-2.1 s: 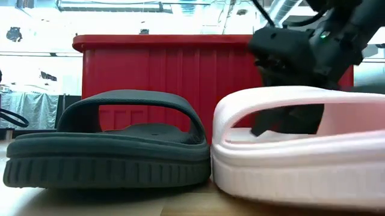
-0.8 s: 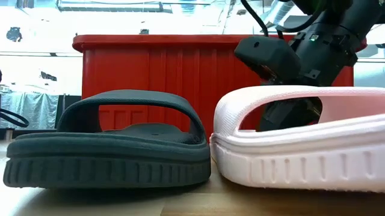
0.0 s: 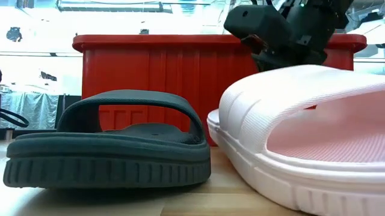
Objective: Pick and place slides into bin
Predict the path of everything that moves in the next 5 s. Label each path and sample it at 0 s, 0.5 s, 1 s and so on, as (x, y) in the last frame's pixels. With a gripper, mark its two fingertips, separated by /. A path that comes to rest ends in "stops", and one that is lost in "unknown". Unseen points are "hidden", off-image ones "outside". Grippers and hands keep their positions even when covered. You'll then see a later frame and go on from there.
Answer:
pink slide sandal: (304, 139) (299, 63) hidden hidden hidden (218, 5) (211, 6) (201, 5) stops
robot's right gripper: (250, 118)/(250, 118) (246, 70)/(246, 70) (238, 17)/(238, 17) outside outside outside (203, 5)/(203, 5) (194, 6)/(194, 6) (193, 0)/(193, 0) outside outside

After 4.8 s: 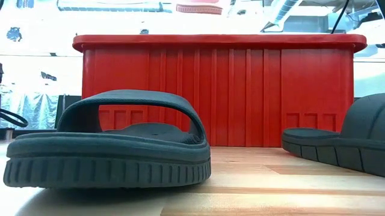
pink slide sandal: (201, 3) (203, 3) (205, 4) (207, 3) (210, 3) (214, 7) (197, 16) (180, 14) (164, 26) hidden hidden
robot's left gripper: outside outside outside outside outside outside outside outside (147, 8)/(147, 8) (153, 37)/(153, 37) (159, 53)/(159, 53)

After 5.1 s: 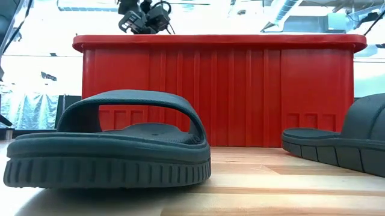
robot's left gripper: (158, 54)/(158, 54) (150, 59)/(150, 59) (149, 76)/(149, 75) (151, 84)/(151, 84) (151, 87)/(151, 87) (152, 87)/(152, 87) (153, 98)/(152, 97) (154, 97)/(153, 97) (155, 97)/(153, 96) (156, 98)/(153, 95) (152, 101)/(149, 98)

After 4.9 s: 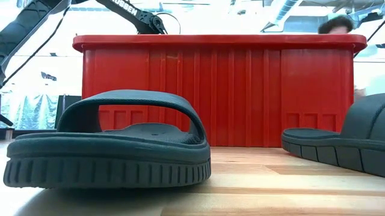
robot's left gripper: (153, 100)/(150, 97) (156, 81)/(155, 79) (179, 13)/(178, 8) outside outside outside outside outside outside outside outside
robot's right gripper: outside outside outside outside outside outside outside outside outside outside outside/(378, 57)

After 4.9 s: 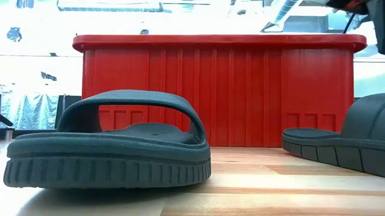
black slide sandal: (346, 140) (346, 140) (346, 140) (346, 141) (347, 141) (350, 139) (348, 117) (344, 72) (333, 31) (309, 7) (281, 2)
robot's right gripper: outside/(381, 54) outside/(380, 62) outside/(375, 78) outside/(381, 113) outside/(384, 113) outside (384, 58)/(384, 58) (383, 20)/(383, 20) outside outside outside

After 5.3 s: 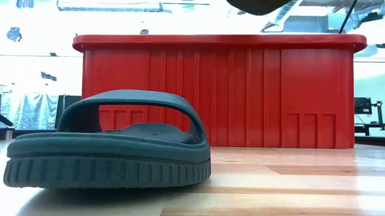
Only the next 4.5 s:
black slide sandal: (260, 1) (243, 6) (233, 12) hidden hidden hidden hidden hidden hidden hidden
robot's right gripper: outside outside outside (227, 4)/(227, 4) (230, 23)/(230, 23) (232, 25)/(232, 25) (235, 32)/(233, 36) (230, 45)/(225, 51) (224, 46)/(220, 52) (227, 62)/(222, 69)

